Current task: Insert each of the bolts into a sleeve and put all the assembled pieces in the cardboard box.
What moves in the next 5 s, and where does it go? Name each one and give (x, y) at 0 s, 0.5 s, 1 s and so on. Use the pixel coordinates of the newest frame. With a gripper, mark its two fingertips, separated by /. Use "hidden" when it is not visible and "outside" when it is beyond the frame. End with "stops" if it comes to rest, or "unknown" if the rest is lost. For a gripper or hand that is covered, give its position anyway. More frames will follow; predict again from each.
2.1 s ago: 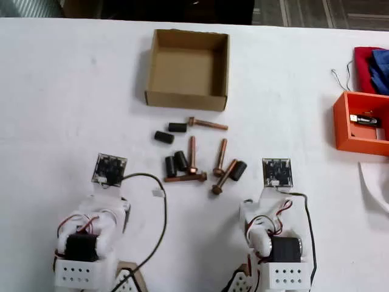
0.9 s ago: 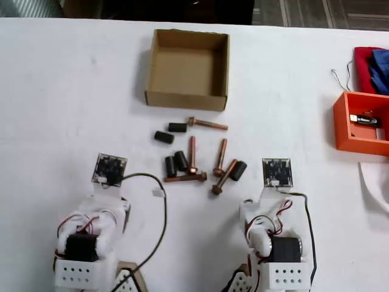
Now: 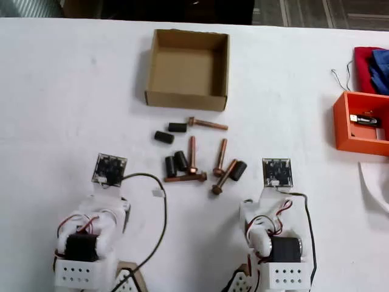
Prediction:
right gripper: (250, 200)/(260, 200) (250, 200)/(260, 200) (245, 199)/(255, 198) (240, 197)/(250, 196) (235, 196)/(245, 194) (233, 161)/(243, 159) (237, 134)/(251, 131) (238, 142)/(257, 139) (235, 157)/(255, 155) (230, 162)/(250, 161) (227, 161)/(248, 161)

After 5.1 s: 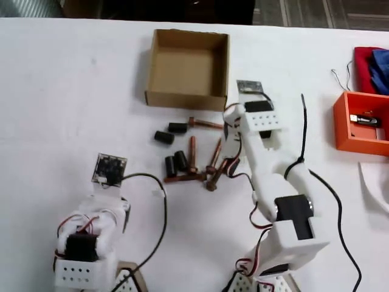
black sleeve: (233, 167) (236, 169) (239, 170) (242, 172) (254, 180) (250, 178) (249, 171) (245, 164) (245, 161) (245, 159) hidden
right gripper: (226, 161)/(248, 161) (227, 161)/(249, 162) (229, 162)/(250, 164) (230, 163)/(250, 165) (241, 172)/(260, 173) (241, 174)/(260, 174) (240, 171)/(257, 170) (237, 164)/(253, 162) (237, 162)/(252, 160) (244, 157)/(258, 156) (257, 152)/(270, 150)

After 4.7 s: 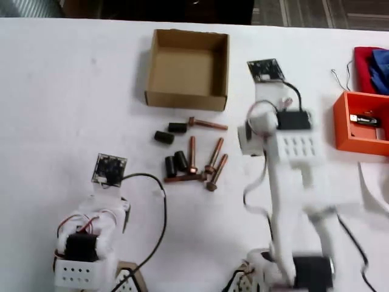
black sleeve: hidden hidden (266, 156) (266, 154) (312, 166) hidden hidden hidden hidden hidden hidden
left gripper: (105, 202)/(109, 203) (105, 202)/(109, 203) (98, 193)/(106, 195) (49, 143)/(74, 143) (145, 141)/(158, 160) (188, 161)/(197, 185) (199, 170)/(206, 191) (198, 167)/(203, 184) (196, 162)/(201, 180) (192, 165)/(198, 184) (193, 170)/(198, 189)
right gripper: (255, 149)/(269, 148) (258, 154)/(272, 152) (258, 158)/(272, 156) (258, 156)/(272, 153) (305, 165)/(318, 168) (335, 184)/(347, 190) (345, 192)/(356, 200) stops

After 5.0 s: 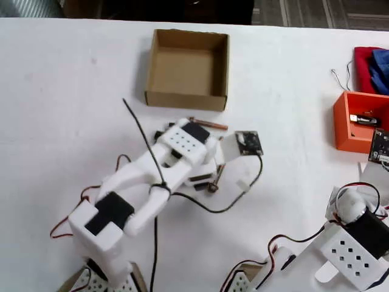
black sleeve: hidden hidden hidden hidden hidden hidden hidden hidden hidden (295, 154) (257, 139)
left gripper: (193, 170)/(198, 189) (195, 173)/(199, 194) (196, 174)/(199, 194) (194, 172)/(197, 190) (192, 171)/(194, 186) (191, 172)/(193, 187) (191, 174)/(193, 189) (193, 177)/(194, 188) (190, 177)/(192, 186) (141, 140)/(146, 146) (86, 125)/(94, 127)
right gripper: (345, 192)/(356, 200) (345, 192)/(356, 200) (345, 192)/(356, 200) (345, 192)/(356, 200) (345, 192)/(356, 200) (345, 192)/(356, 200) (345, 192)/(356, 200) (347, 191)/(357, 199) (347, 191)/(358, 199) (311, 166)/(324, 168) (248, 135)/(263, 131)

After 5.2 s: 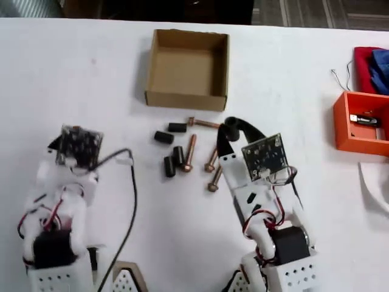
black sleeve: (232, 128) (229, 127) (227, 126) (224, 125) (218, 129) (214, 131) (214, 131) hidden hidden hidden hidden
copper bolt: (77, 134) (111, 116) (145, 99) (176, 86) (194, 91) (205, 95) (207, 97) (211, 99) (213, 105) (212, 122) (215, 132)
left gripper: (70, 130)/(80, 131) (105, 112)/(115, 113) (140, 95)/(151, 96) (171, 81)/(183, 83) (189, 85)/(201, 88) (200, 87)/(212, 92) (202, 89)/(215, 93) (206, 92)/(219, 96) (208, 98)/(221, 102) (206, 117)/(221, 125) (208, 133)/(225, 146)
right gripper: (222, 125)/(237, 120) (221, 123)/(236, 119) (219, 121)/(234, 119) (217, 121)/(232, 119) (211, 125)/(225, 122) (208, 127)/(221, 124) (208, 128)/(221, 125) (209, 130)/(223, 127) stops

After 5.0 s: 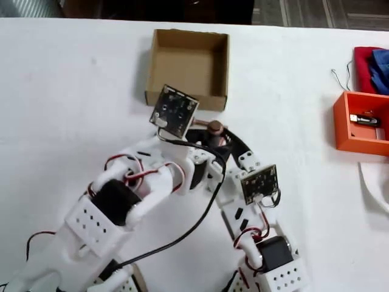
black sleeve: hidden (216, 135) (221, 137) hidden hidden hidden hidden hidden hidden (207, 87) (207, 87)
copper bolt: (215, 132) (217, 130) (221, 133) (230, 73) (215, 78) (211, 82) hidden hidden hidden hidden (208, 80)
left gripper: (208, 133)/(225, 146) (194, 110)/(221, 123) (150, 69)/(181, 75) (61, 125)/(91, 127) (73, 153)/(102, 152) stops
right gripper: (210, 133)/(224, 129) (210, 133)/(224, 130) (215, 133)/(229, 132) (223, 77)/(237, 74) (210, 73)/(223, 72) (205, 80)/(219, 78) (203, 84)/(217, 82) (202, 87)/(215, 85) (201, 88)/(215, 86) (201, 89)/(220, 86) (204, 77)/(223, 74)

